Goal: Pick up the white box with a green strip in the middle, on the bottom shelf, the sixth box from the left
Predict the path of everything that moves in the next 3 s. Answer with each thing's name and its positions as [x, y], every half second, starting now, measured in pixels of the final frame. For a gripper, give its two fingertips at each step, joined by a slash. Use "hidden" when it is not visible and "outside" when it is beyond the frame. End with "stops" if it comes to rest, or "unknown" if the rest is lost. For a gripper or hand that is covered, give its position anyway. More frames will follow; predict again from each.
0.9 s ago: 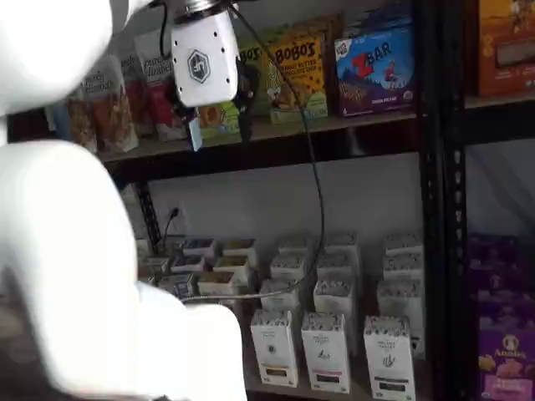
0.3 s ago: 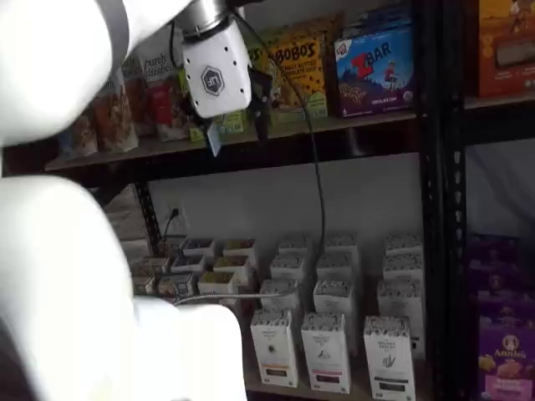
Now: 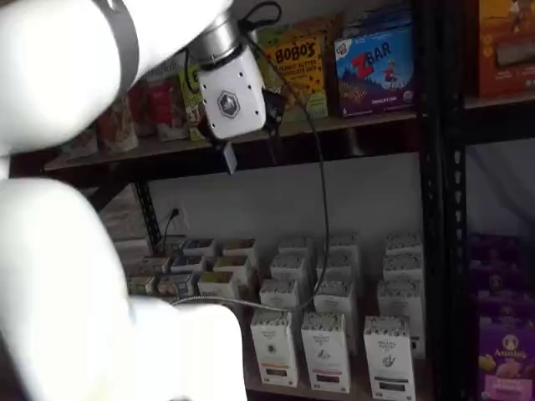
gripper: [235, 167]/[277, 157] [258, 208]/[298, 200] [273, 243]/[311, 240] [293, 279]/[329, 274] [310, 306]/[346, 303] [312, 317]/[346, 315] [319, 321]/[353, 320]

